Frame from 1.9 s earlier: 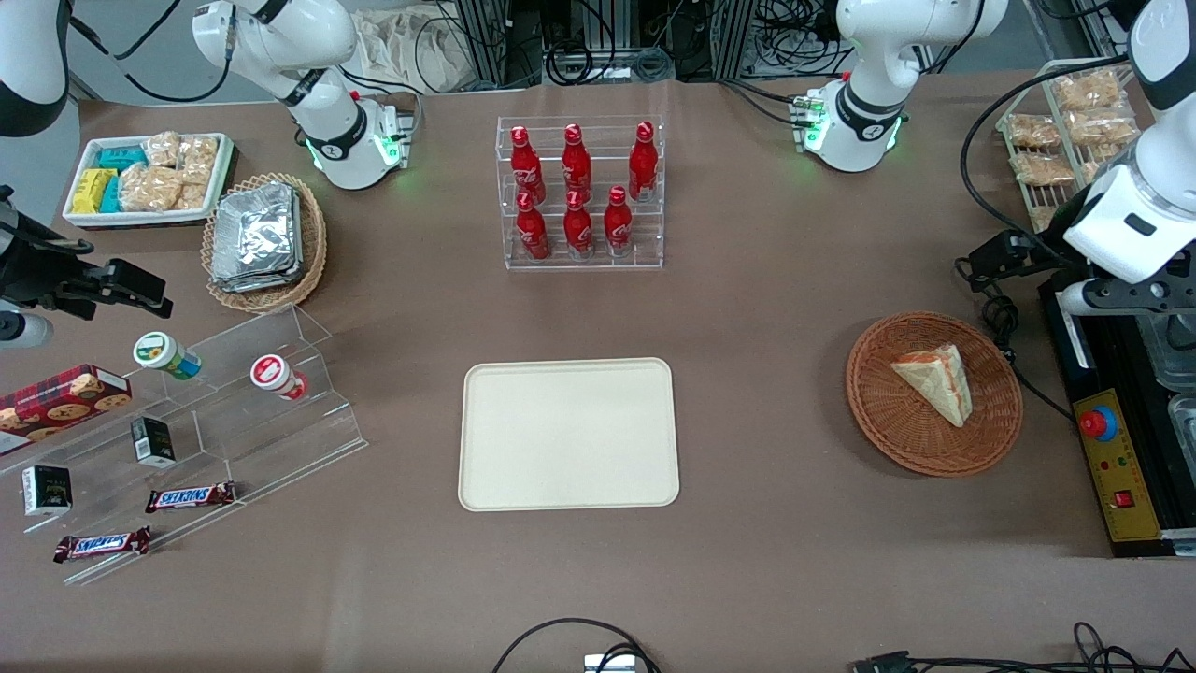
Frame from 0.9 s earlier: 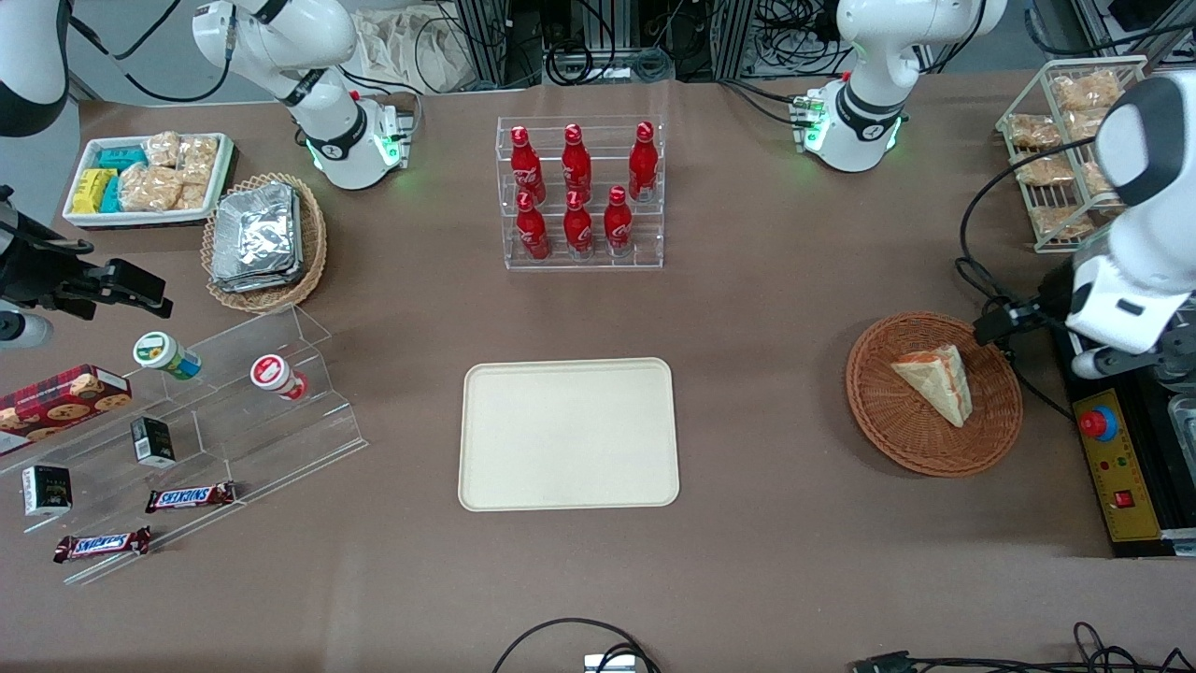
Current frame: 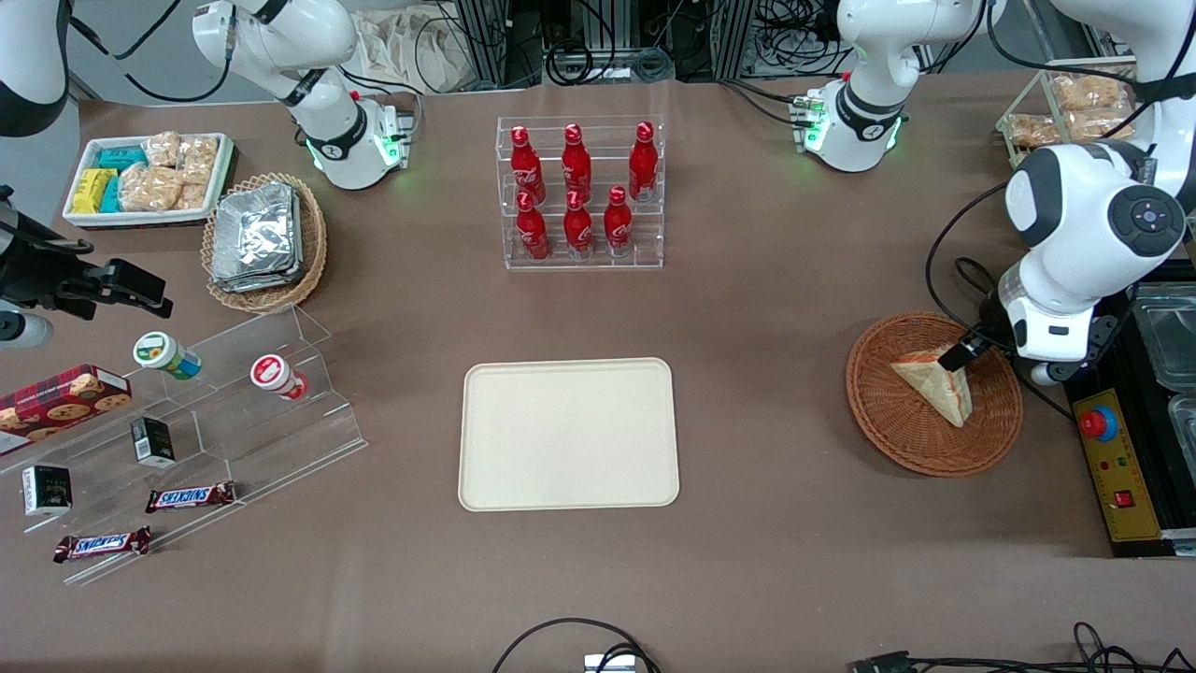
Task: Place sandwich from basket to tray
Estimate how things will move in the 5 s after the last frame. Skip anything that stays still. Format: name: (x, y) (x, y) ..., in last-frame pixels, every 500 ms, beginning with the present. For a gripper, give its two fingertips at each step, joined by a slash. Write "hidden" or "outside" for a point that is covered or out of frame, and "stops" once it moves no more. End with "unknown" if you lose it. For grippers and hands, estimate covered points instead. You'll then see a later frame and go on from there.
wrapped triangular sandwich: (938, 381) (938, 381) (938, 381) (938, 381) (938, 381) (944, 378) (931, 380) (897, 387) (828, 400) (760, 414) (696, 428)
gripper: (945, 364)/(983, 331) (935, 377)/(967, 342) (930, 383)/(959, 349) (924, 388)/(951, 355) (927, 381)/(940, 366) (937, 369)/(946, 363) (929, 365)/(941, 361) (902, 369)/(913, 366) (839, 374)/(851, 373) (760, 383)/(772, 384) (692, 401)/(704, 401)

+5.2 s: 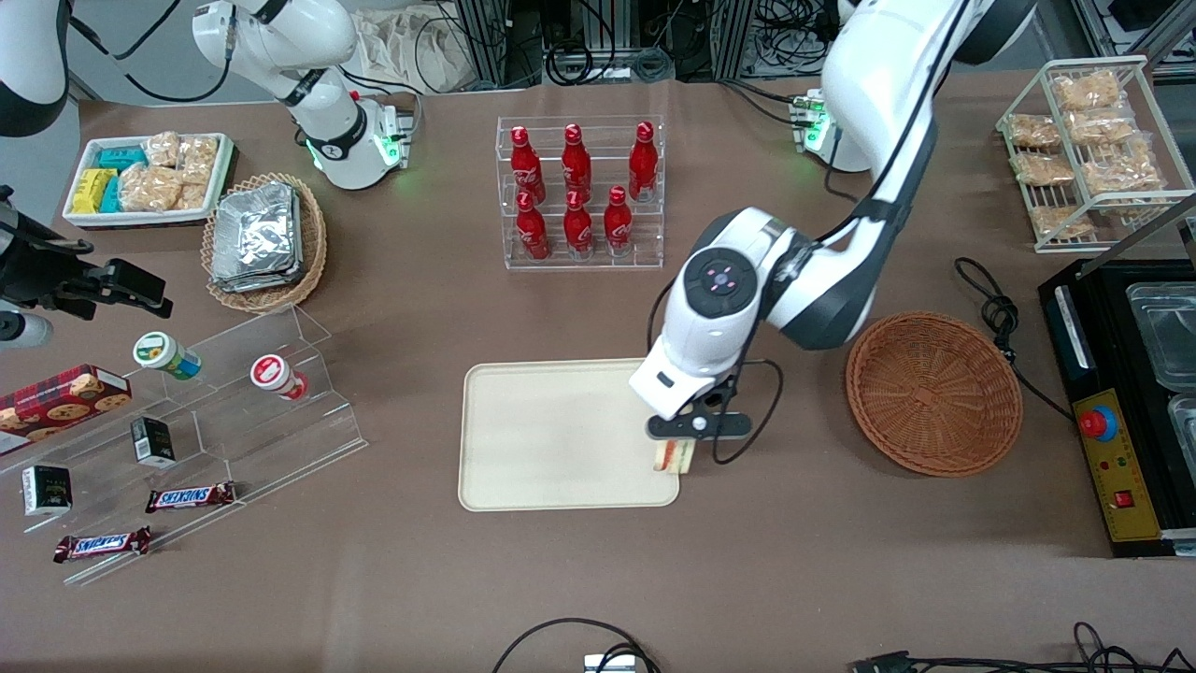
wrapped triangular sandwich: (675, 434) (650, 437) (637, 436) stops
gripper: (674, 409)/(685, 409) (648, 416)/(659, 415) (635, 417)/(644, 417) (631, 420)/(640, 419) (618, 426)/(643, 423) (602, 434)/(651, 424) (628, 448)/(681, 432) (732, 460)/(791, 433) (837, 443)/(902, 417) (915, 400)/(989, 384) (982, 316)/(1065, 309)

